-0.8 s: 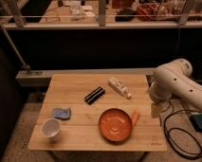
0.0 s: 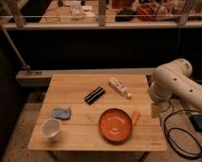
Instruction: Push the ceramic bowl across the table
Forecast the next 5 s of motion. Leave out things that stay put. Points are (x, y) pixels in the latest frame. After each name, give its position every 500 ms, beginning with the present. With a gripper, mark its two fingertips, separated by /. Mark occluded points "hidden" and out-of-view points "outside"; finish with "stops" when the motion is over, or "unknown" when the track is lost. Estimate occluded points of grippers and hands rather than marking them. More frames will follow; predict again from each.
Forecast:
orange ceramic bowl: (116, 125) (116, 125) (116, 125) (116, 125) (116, 125) (116, 125) (116, 125) (116, 125) (116, 125) (116, 125) (111, 125)
orange toy carrot: (136, 118) (136, 118) (136, 118) (136, 118) (136, 118) (136, 118) (136, 118) (136, 118) (136, 118) hidden (132, 122)
robot's right gripper: (156, 118)/(150, 95) (156, 118)/(150, 95) (155, 122)/(148, 99) (153, 127)/(147, 105) (150, 126)/(147, 117) (151, 127)/(150, 126) (148, 129)/(147, 128) (145, 130)/(145, 129) (142, 131)/(142, 129) (138, 130)/(138, 128) (134, 127)/(133, 126)

